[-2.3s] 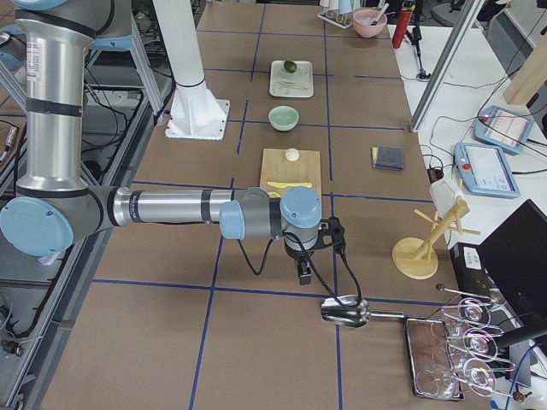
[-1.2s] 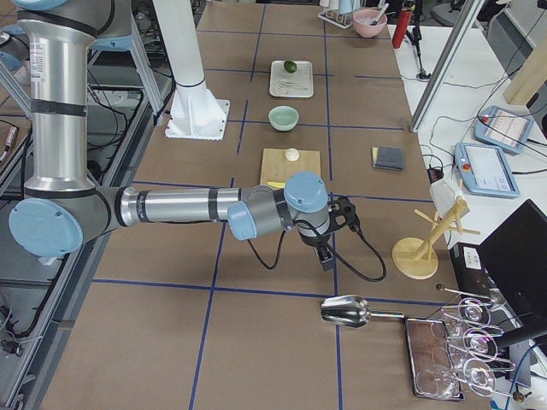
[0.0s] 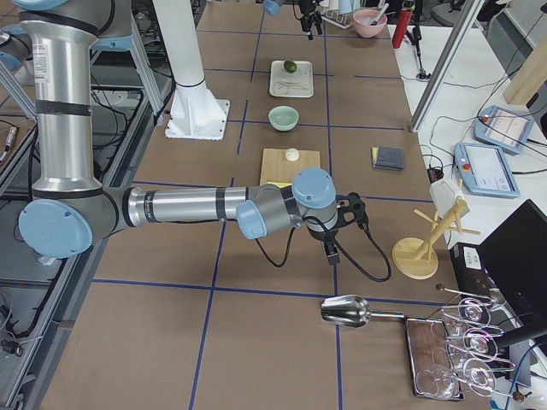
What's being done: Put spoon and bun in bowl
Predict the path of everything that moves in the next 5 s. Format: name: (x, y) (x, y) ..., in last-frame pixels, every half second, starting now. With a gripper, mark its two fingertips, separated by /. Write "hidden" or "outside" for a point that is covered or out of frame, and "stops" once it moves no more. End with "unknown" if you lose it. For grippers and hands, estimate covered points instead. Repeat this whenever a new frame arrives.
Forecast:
white spoon: (290, 86) (290, 86) (290, 86) (290, 86) (290, 86) (290, 85) (291, 86) (285, 101) (286, 108) (288, 112) (290, 115)
robot's left gripper: (321, 35)/(312, 40) (307, 65)/(302, 73) (305, 75)/(302, 83) (303, 80)/(300, 88) (301, 83)/(299, 90) (300, 87)/(300, 87) (301, 88)/(301, 89) (295, 102)/(295, 103) (291, 109)/(293, 111) (291, 97)/(293, 105) (313, 58)/(307, 68)
robot's right gripper: (323, 229)/(333, 257) (323, 230)/(332, 259) (323, 231)/(331, 259) (323, 231)/(331, 259) (323, 231)/(331, 259) (323, 231)/(331, 259) (323, 231)/(331, 259) (323, 231)/(331, 259) (322, 231)/(331, 259) (323, 230)/(331, 258) (321, 216)/(332, 243)

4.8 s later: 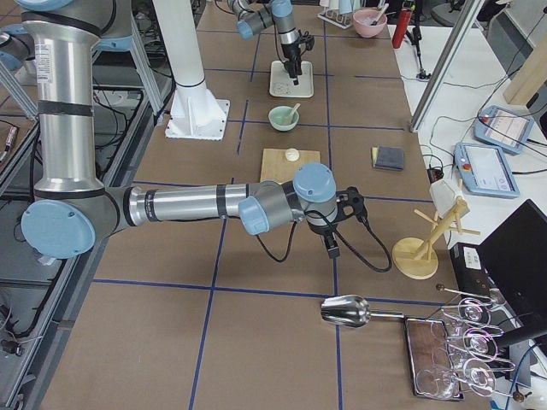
white round bun: (292, 155) (292, 155) (292, 155) (292, 155) (292, 155) (292, 155) (293, 149) (294, 138) (291, 130) (285, 125) (280, 120)
robot's left gripper: (301, 76)/(298, 85) (328, 30)/(319, 39) outside/(320, 4) outside stops
robot's right gripper: (322, 224)/(332, 251) (321, 205)/(334, 230) (325, 174)/(335, 197) (315, 141)/(324, 161) (305, 133)/(314, 149) (292, 140)/(300, 154) (288, 149)/(295, 161) (291, 147)/(293, 150) (289, 111)/(289, 113) (282, 104)/(284, 111) (291, 101)/(295, 114)

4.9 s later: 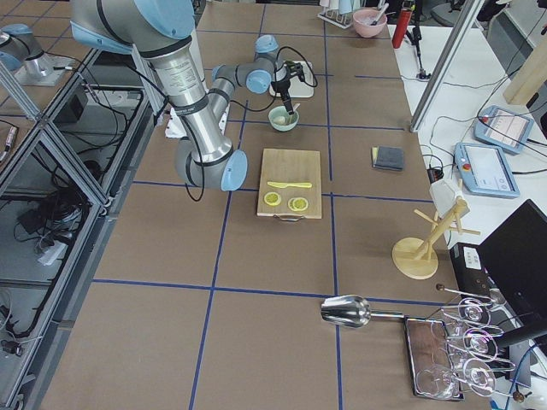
robot's right gripper: (288, 101)/(292, 114) (311, 115)/(319, 129) (330, 153)/(343, 169) (317, 213)/(329, 236) (288, 251)/(293, 279) (289, 252)/(293, 280) (283, 255)/(287, 284) (280, 258)/(283, 287) stops

